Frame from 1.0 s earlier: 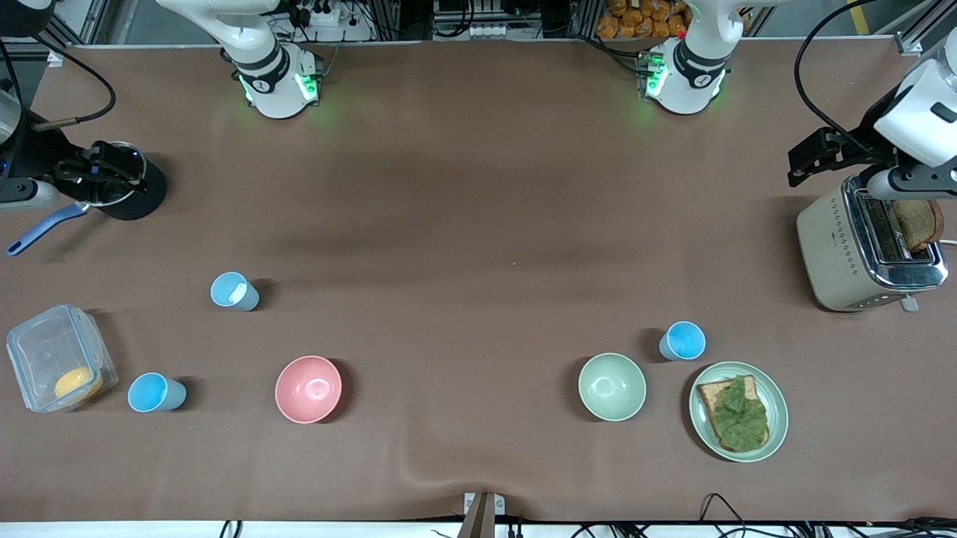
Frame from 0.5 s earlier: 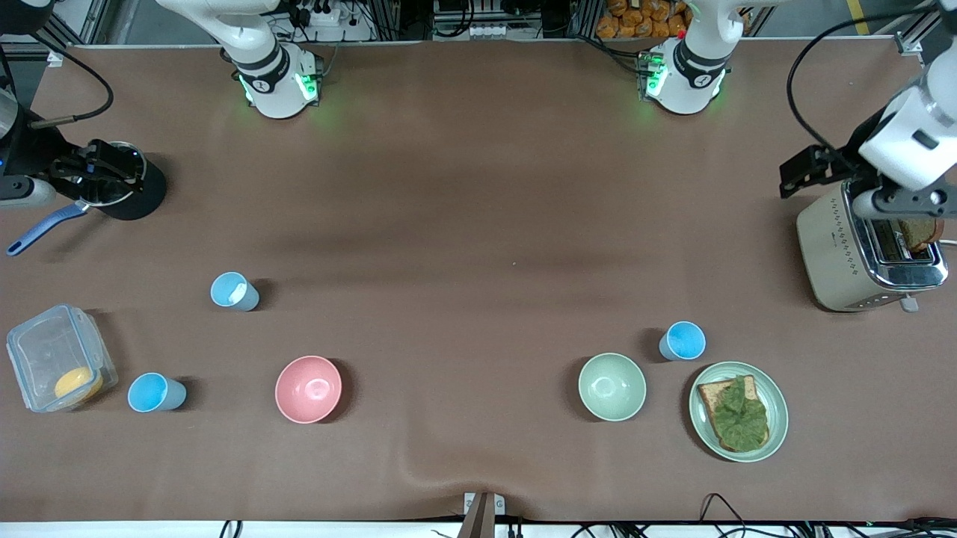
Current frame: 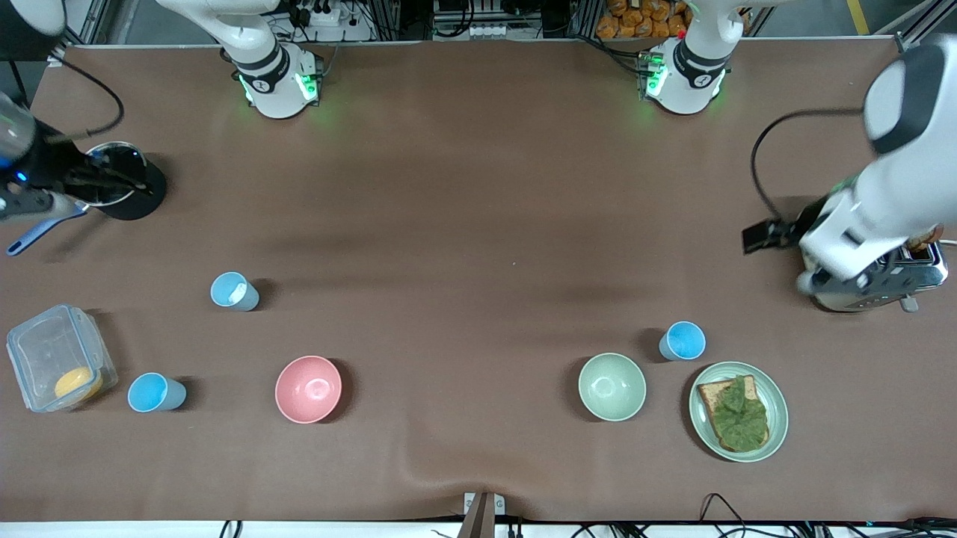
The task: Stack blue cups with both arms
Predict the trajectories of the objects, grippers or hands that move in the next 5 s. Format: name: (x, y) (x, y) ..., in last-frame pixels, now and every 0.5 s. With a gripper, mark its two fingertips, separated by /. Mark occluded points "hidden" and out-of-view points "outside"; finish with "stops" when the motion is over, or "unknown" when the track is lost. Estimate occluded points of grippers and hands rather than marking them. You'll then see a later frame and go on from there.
pale blue cup: (235, 291) (235, 291) (235, 291) (235, 291) (243, 290) (265, 287) (347, 267) (431, 246) (469, 240) (483, 245) (487, 248)
bright blue cup: (682, 341) (682, 341) (682, 341) (682, 341) (683, 341) (687, 341) (701, 347) (707, 350) (681, 340) (632, 321) (565, 289)
robot's left gripper: (746, 251)/(802, 251) (702, 314)/(751, 310) (692, 330)/(735, 325) (688, 337)/(720, 332) (696, 339)/(700, 338) (697, 340)/(699, 339) (712, 347)/(714, 347) (722, 350)/(724, 349) (695, 347)/(696, 347) (636, 317)/(638, 316) (585, 292)/(587, 292)
robot's right gripper: (95, 197)/(150, 192) (155, 256)/(199, 254) (166, 282)/(207, 282) (181, 287)/(221, 286) (204, 288)/(223, 287) (235, 287)/(236, 287) (340, 269)/(341, 269) (416, 246)/(418, 246) (464, 240)/(465, 240) (464, 249)/(476, 247) (425, 257)/(469, 252)

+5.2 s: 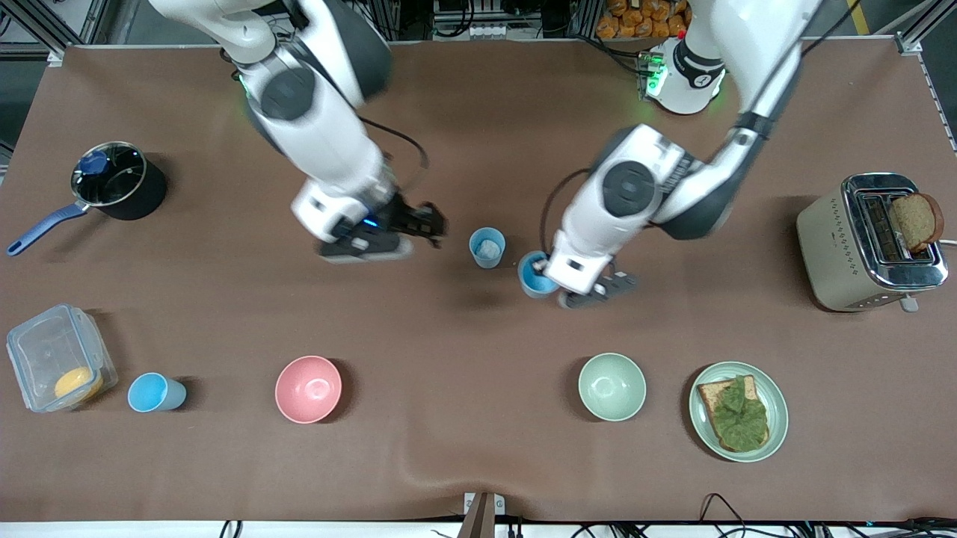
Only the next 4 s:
bright blue cup: (537, 275) (488, 241) stops
robot's left gripper: (554, 275)/(556, 274) (505, 239)/(507, 238) (498, 232)/(500, 232) (487, 241)/(511, 235) (605, 294)/(653, 278) (714, 274)/(769, 262) (776, 192)/(841, 189) (809, 166)/(877, 167) (807, 164)/(874, 166)
robot's right gripper: (388, 248)/(436, 244) (188, 253)/(244, 254) (66, 221)/(125, 221) (70, 208)/(129, 207) (85, 208)/(141, 205) (77, 203)/(134, 201) (74, 201)/(132, 199) (73, 200)/(131, 198) (66, 200)/(125, 199)

